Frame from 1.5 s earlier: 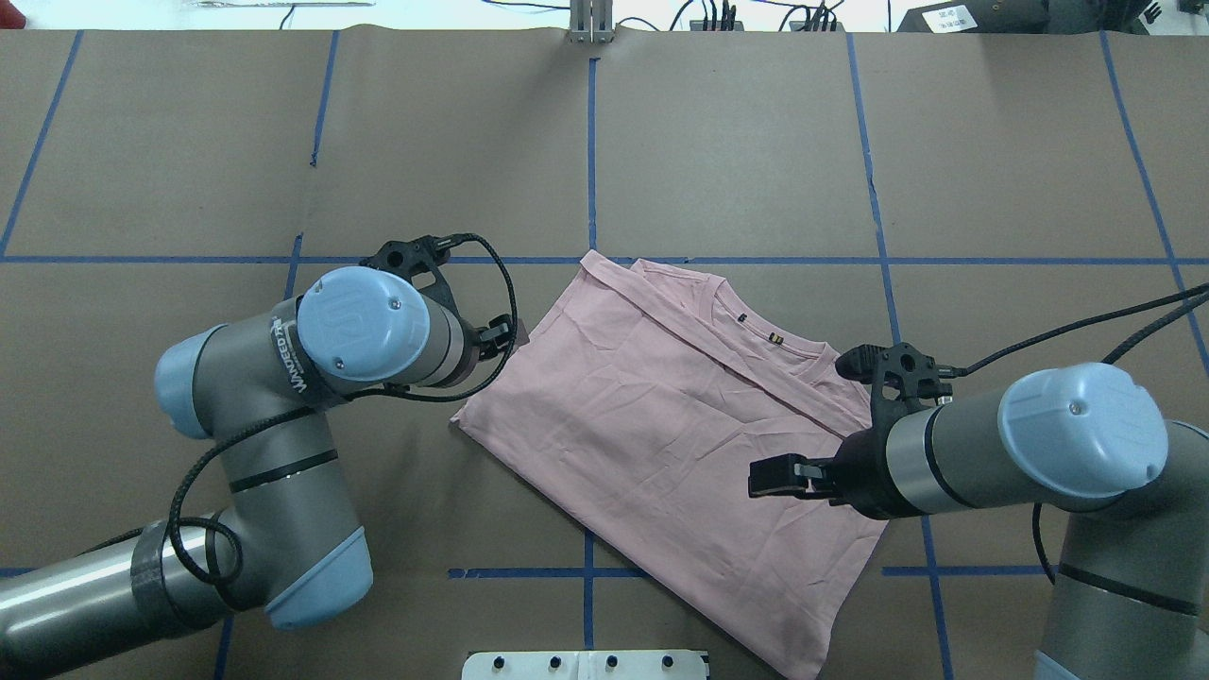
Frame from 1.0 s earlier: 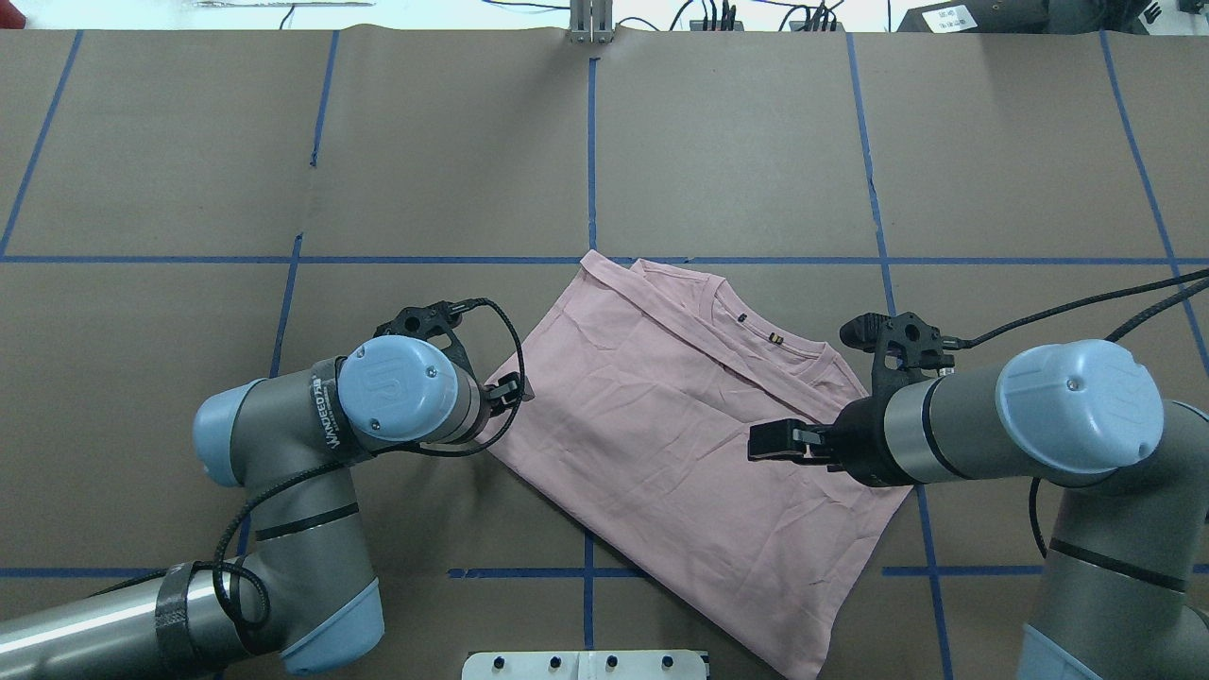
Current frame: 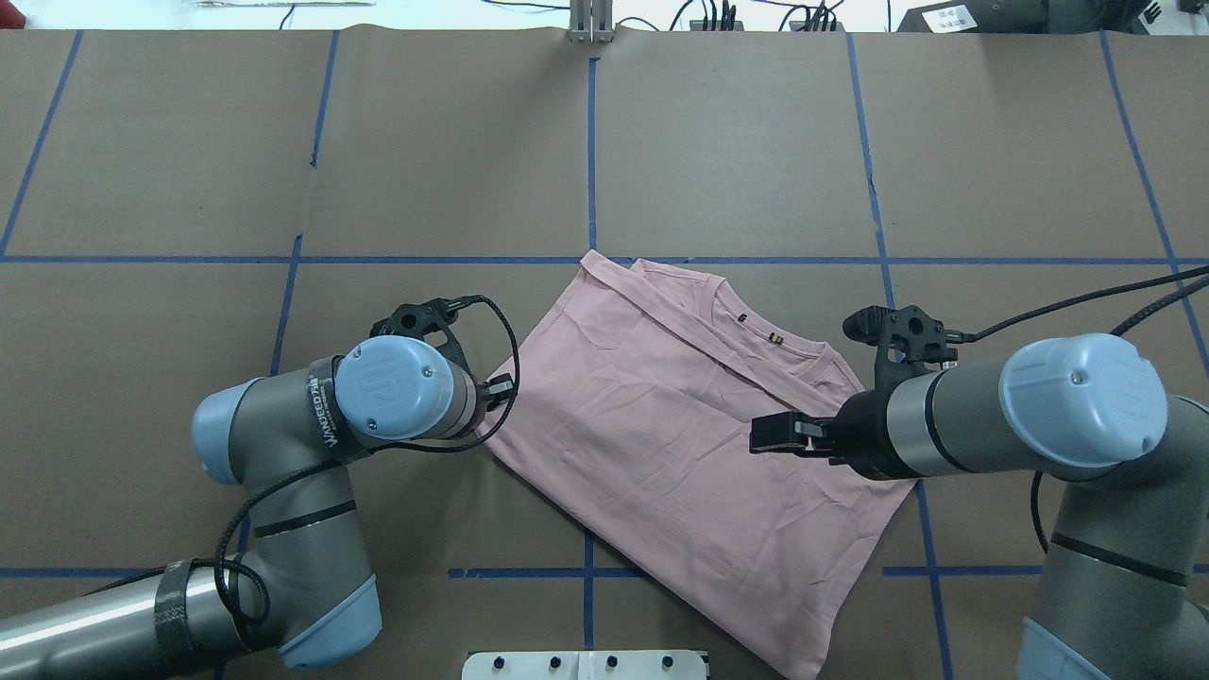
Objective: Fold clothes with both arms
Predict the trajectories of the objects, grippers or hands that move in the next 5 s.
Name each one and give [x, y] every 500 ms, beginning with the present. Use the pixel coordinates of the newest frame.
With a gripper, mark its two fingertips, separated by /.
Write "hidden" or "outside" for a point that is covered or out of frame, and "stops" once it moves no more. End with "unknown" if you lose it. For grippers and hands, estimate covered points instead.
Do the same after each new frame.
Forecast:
pink shirt: [693, 444] [669, 425] [645, 405] [601, 360] [591, 336] stops
robot's left gripper: [474, 412]/[481, 409] [464, 374]/[465, 373] [455, 281]/[456, 281] [463, 187]/[464, 187] [463, 156]/[479, 151] [443, 161]/[500, 146] [405, 206]/[472, 187] [403, 322]/[466, 288] [417, 438]/[477, 397] [430, 504]/[490, 458] [442, 533]/[503, 487]
robot's right gripper: [753, 443]/[825, 454] [757, 436]/[828, 447] [759, 431]/[830, 442] [761, 425]/[832, 437] [762, 419]/[833, 432] [770, 398]/[842, 412] [782, 379]/[853, 395] stops

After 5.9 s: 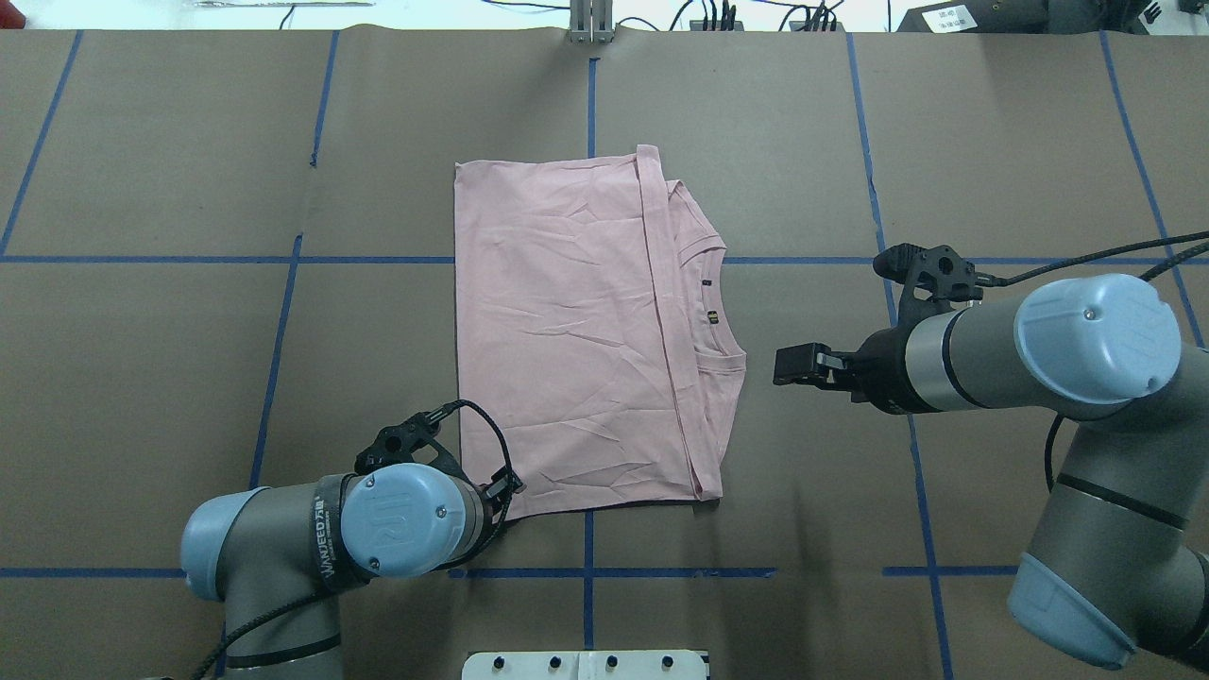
robot's left gripper: [450, 536]/[504, 496] [470, 521]/[486, 509] [478, 514]/[479, 513] [472, 506]/[473, 506] stops
robot's right gripper: [777, 375]/[848, 391] [777, 375]/[848, 391] [778, 375]/[848, 391] [761, 388]/[833, 409] [691, 429]/[761, 462] [682, 435]/[748, 468] [671, 433]/[736, 464] [667, 434]/[731, 465] [675, 435]/[738, 465] [688, 444]/[726, 462] [702, 453]/[704, 454]

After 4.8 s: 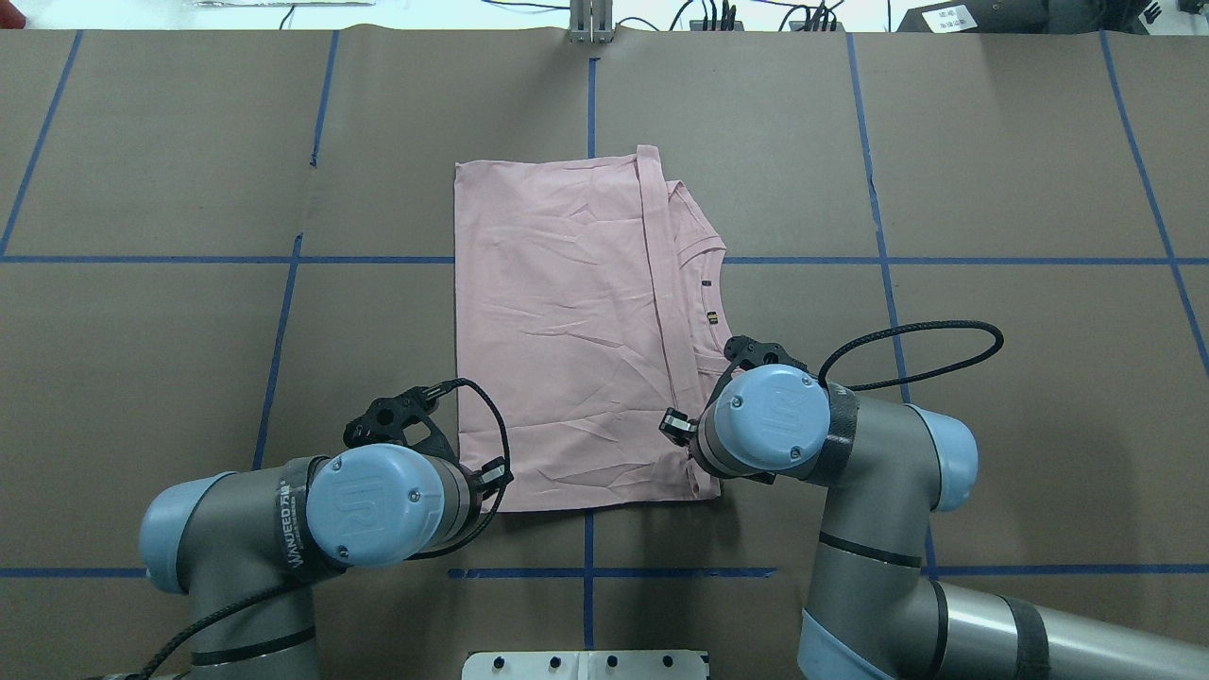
pink shirt: [589, 336] [589, 336] [590, 340] [596, 372] [604, 410] [604, 391] [606, 362] [606, 343] [606, 314] [604, 300] [604, 297]
robot's left gripper: [471, 498]/[472, 497] [471, 498]/[472, 497] [472, 502]/[473, 501] [477, 534]/[478, 533] [460, 579]/[461, 578] [457, 477]/[458, 477] [464, 412]/[465, 412] [469, 356]/[470, 356] [468, 233]/[470, 232] [420, 190]/[468, 167] [357, 146]/[422, 126]
robot's right gripper: [694, 448]/[715, 458] [699, 453]/[702, 455] [698, 449]/[701, 450] [703, 485]/[706, 486] [717, 522]/[720, 523] [695, 463]/[698, 464] [703, 413]/[706, 415] [695, 357]/[698, 359] [684, 232]/[687, 235] [701, 131]/[744, 167] [808, 81]/[867, 109]

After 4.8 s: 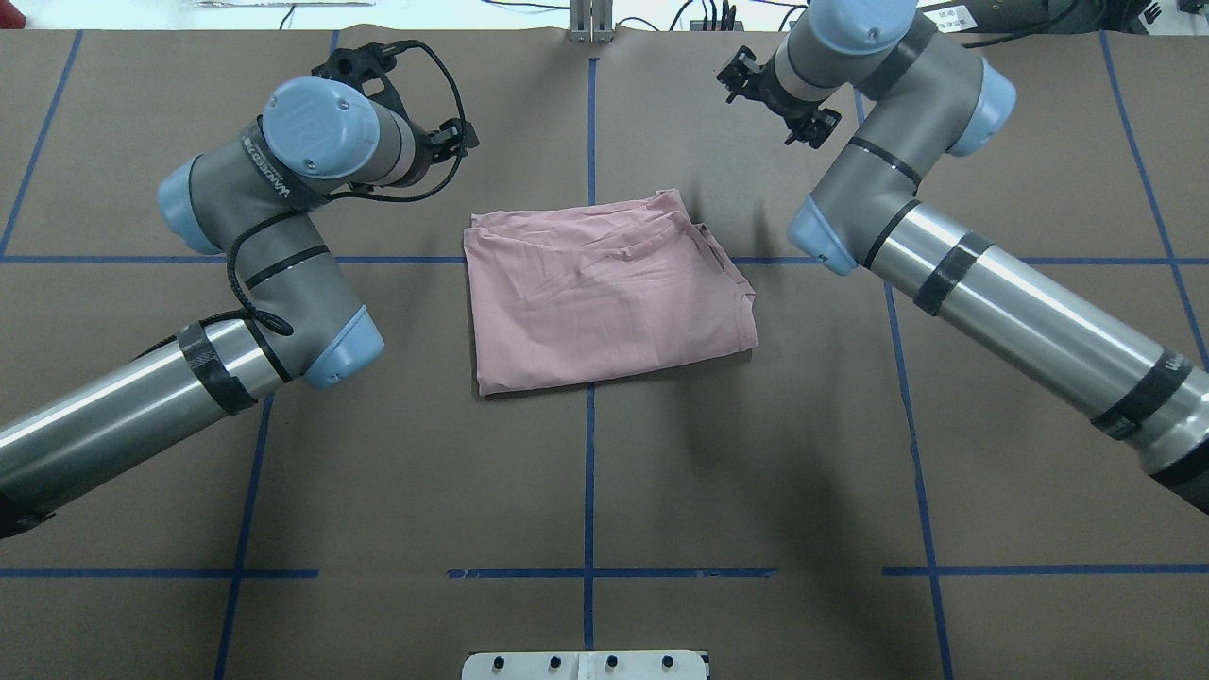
robot's left gripper: [396, 173]/[458, 148] [254, 97]/[325, 87] [29, 57]/[111, 74] outside outside outside outside outside outside outside outside
robot's right gripper: [740, 98]/[793, 134] [942, 80]/[1009, 92] [1157, 119]/outside outside outside outside outside outside outside outside outside

